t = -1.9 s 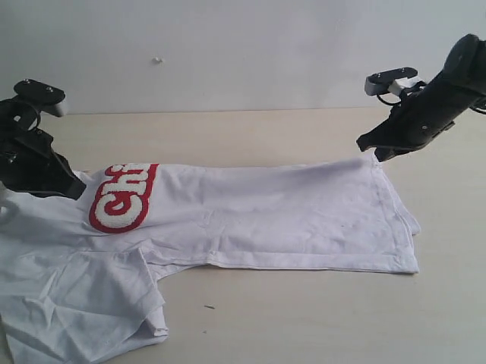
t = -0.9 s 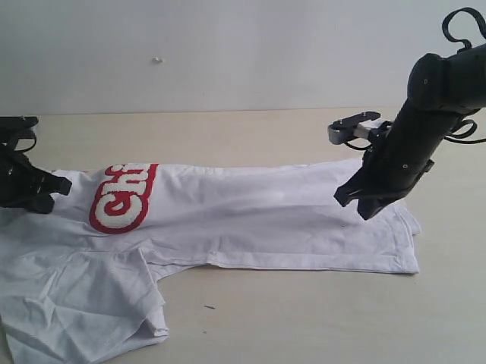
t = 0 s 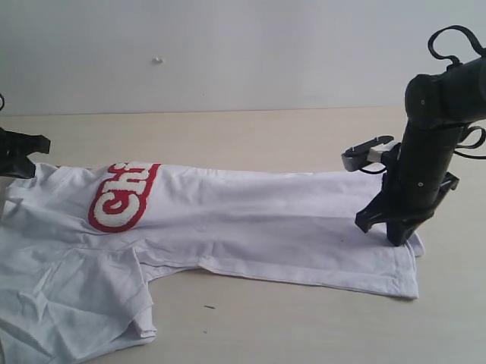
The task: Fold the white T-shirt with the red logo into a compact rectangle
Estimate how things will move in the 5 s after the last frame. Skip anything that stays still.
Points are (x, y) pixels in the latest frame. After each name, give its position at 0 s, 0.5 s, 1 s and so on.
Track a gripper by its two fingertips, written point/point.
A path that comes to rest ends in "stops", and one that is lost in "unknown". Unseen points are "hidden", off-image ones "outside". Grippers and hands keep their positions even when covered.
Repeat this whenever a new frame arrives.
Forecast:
white T-shirt with red logo: (178, 244) (179, 247) (179, 247) (179, 247) (179, 247) (182, 246) (197, 239) (213, 232) stops
robot's left gripper: (34, 172)/(35, 172) (44, 201)/(44, 201) (100, 255)/(107, 264) (92, 333)/outside (106, 321)/outside (88, 343)/(89, 347) (76, 262)/(75, 266) (130, 195)/(129, 199) (148, 152)/(139, 185) (148, 179)/(154, 202) (134, 239)/(135, 239)
robot's right gripper: (397, 249)/(397, 249) (392, 215)/(396, 213) (383, 208)/(397, 202) (377, 208)/(391, 203) stops

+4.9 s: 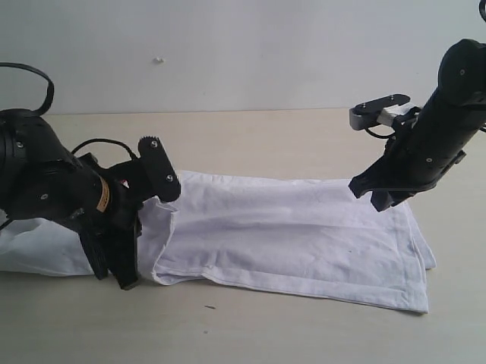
robot's left gripper: (137, 234)/(137, 235) (131, 213)/(132, 213) (150, 168)/(150, 168) (161, 178)/(161, 179) (183, 248)/(183, 248) (175, 197)/(176, 197) (163, 214)/(164, 214) (125, 221)/(125, 222) (96, 184)/(97, 184) outside/(18, 173) (10, 189)/(44, 175)
robot's right gripper: (373, 207)/(388, 202) (373, 207)/(388, 202) (374, 209)/(389, 204) (375, 210)/(389, 205) (375, 210)/(389, 205) (375, 213)/(390, 208) (379, 257)/(379, 257) (382, 264)/(382, 264) stops

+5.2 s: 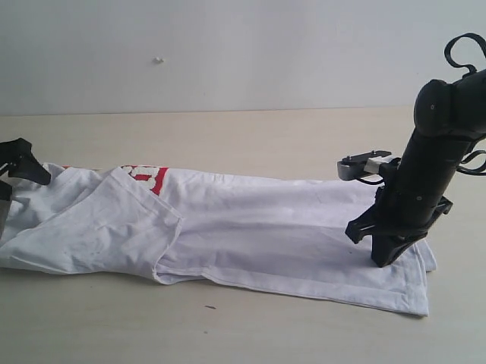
white T-shirt with red logo: (214, 232) (214, 232) (214, 231) (249, 225) (284, 219) (315, 217) (334, 233) (338, 237) (338, 237) (344, 227) (352, 216)
robot's left gripper: (18, 195)/(51, 180) (3, 203)/(39, 190) (27, 205)/(53, 196) (39, 213)/(43, 211) (151, 97)/(156, 94) (355, 108)/(361, 105) (359, 178)/(422, 194) (230, 130)/(259, 140) (132, 128)/(159, 133) (136, 148)/(162, 153) (137, 149)/(163, 153)
robot's right gripper: (378, 264)/(384, 262) (378, 263)/(384, 261) (377, 243)/(384, 241) (377, 216)/(383, 214) (379, 156)/(387, 155) (476, 20)/outside (475, 41)/(484, 39) (433, 145)/(466, 139) (428, 232)/(462, 239) (411, 231)/(441, 238) (404, 170)/(405, 170)

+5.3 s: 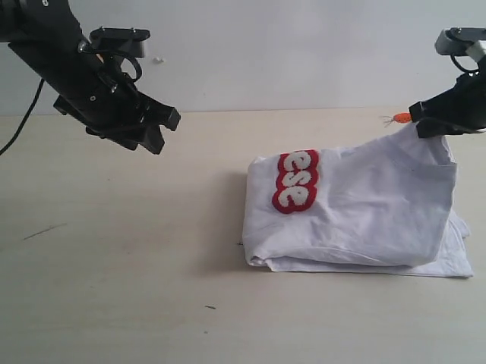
white T-shirt with red logo: (357, 209) (351, 216) (351, 216) (283, 214) (262, 220) (258, 219) (248, 218) (239, 221) stops
robot's left gripper: (139, 144)/(165, 149) (138, 149)/(163, 153) (135, 129)/(135, 129) (118, 117)/(118, 117) (122, 115)/(123, 115) (198, 208)/(198, 208) (176, 239)/(176, 239) (168, 246)/(168, 246) (134, 173)/(134, 173) (83, 93)/(84, 93) outside
robot's right gripper: (418, 133)/(422, 133) (428, 123)/(443, 123) (359, 214)/(359, 213) (277, 217)/(277, 217) (268, 203)/(268, 203) (341, 217)/(341, 217) (318, 202)/(318, 202) (303, 195)/(304, 195) (309, 148)/(310, 148) (333, 112)/(333, 112) (341, 114)/(341, 114)

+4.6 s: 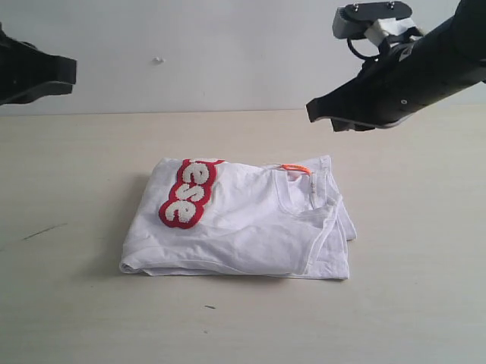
robot's left gripper: (68, 81)/(69, 81) outside outside stops
robot's right gripper: (335, 127)/(335, 127) (342, 120)/(342, 120) (355, 86)/(355, 85) (420, 1)/(421, 1) outside stops

